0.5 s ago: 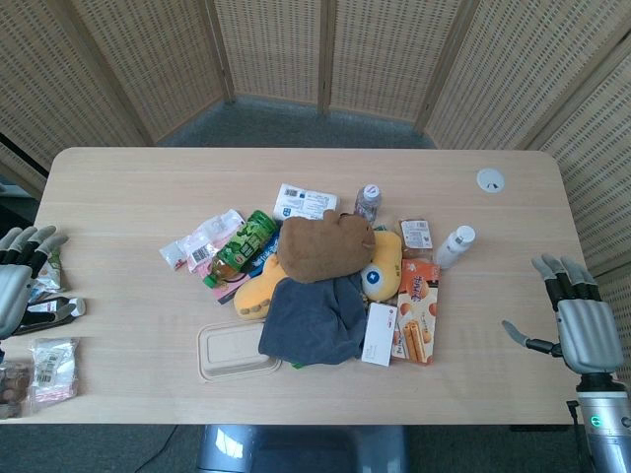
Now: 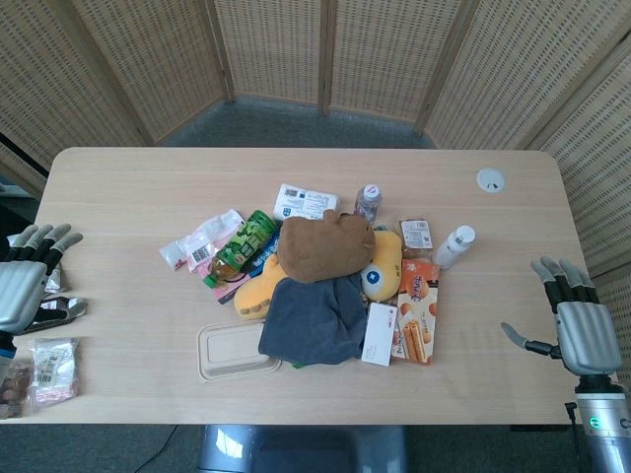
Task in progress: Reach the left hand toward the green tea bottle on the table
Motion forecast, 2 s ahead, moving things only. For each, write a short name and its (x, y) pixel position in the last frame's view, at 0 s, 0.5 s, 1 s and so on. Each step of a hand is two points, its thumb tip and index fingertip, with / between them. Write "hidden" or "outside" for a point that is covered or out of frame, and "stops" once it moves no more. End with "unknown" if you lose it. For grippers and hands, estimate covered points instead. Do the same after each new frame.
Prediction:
left robot hand: (86, 305)/(82, 236) (152, 292)/(157, 225) (214, 286)/(223, 220) (241, 281)/(242, 217) (246, 275)/(248, 225)
right robot hand: (502, 323)/(532, 262) (516, 328)/(548, 268) (526, 332)/(561, 272) (537, 335)/(574, 276) (545, 337)/(584, 278)

